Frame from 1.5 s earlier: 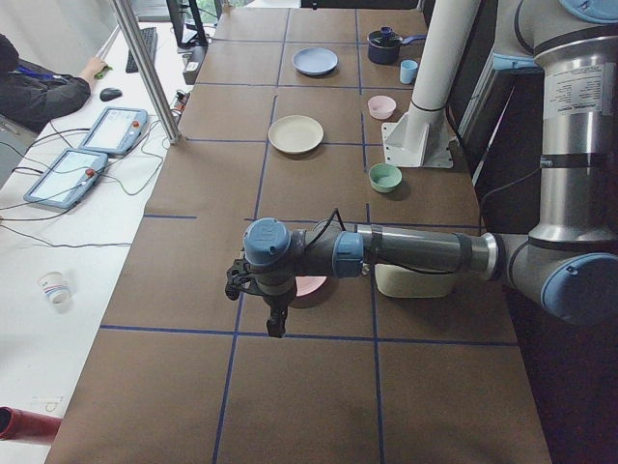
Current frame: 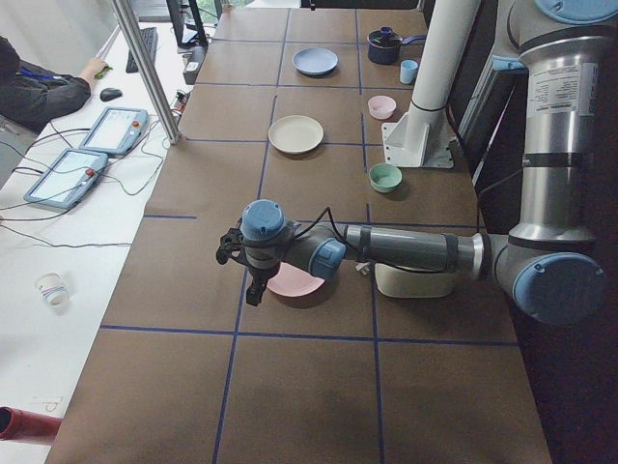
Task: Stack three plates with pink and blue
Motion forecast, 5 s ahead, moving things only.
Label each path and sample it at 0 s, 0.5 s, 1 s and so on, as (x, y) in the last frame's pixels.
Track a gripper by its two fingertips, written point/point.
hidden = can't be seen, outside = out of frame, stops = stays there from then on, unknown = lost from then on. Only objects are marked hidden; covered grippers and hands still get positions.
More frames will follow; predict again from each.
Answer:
pink plate: (295, 271) (295, 269) (295, 268) (295, 266) (295, 264) (289, 225) (282, 178) (283, 143) (289, 137) (295, 132) (295, 132)
left gripper: (252, 304)/(256, 301) (264, 305)/(267, 300) (276, 305)/(277, 300) (288, 305)/(288, 300) (290, 305)/(290, 300) (285, 263)/(285, 258) (278, 210)/(278, 206) (280, 170)/(280, 167) (281, 168)/(282, 164) (282, 169)/(283, 165) (262, 235)/(266, 232)

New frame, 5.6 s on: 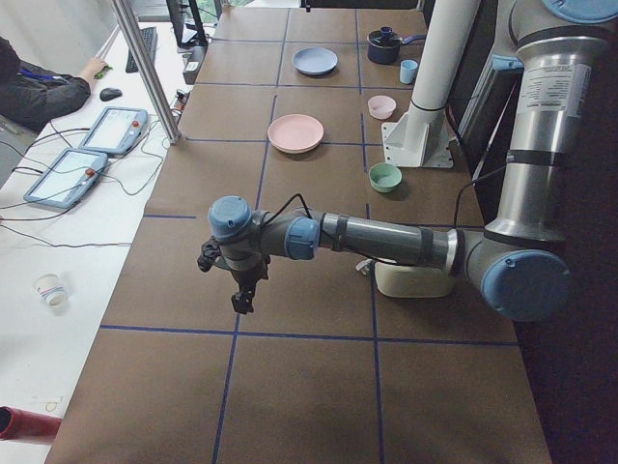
blue plate: (315, 61) (315, 61) (314, 61) (312, 63) (304, 64) (297, 72) (298, 100) (298, 122) (297, 127) (296, 129) (295, 131)
left gripper: (239, 313)/(246, 310) (254, 328)/(261, 326) (265, 339)/(272, 336) (265, 339)/(272, 336) (266, 339)/(272, 336) (266, 338)/(272, 336) (266, 338)/(272, 336) (266, 338)/(272, 336) (265, 340)/(272, 338) stops
right gripper: (308, 12)/(308, 10) (309, 31)/(309, 28) (310, 45)/(310, 42) (312, 50)/(312, 47) (307, 53)/(307, 51) (302, 60)/(302, 58) (304, 86)/(304, 83) (304, 105)/(305, 102) (295, 96)/(296, 93) (284, 82)/(284, 79) (275, 72)/(275, 69)

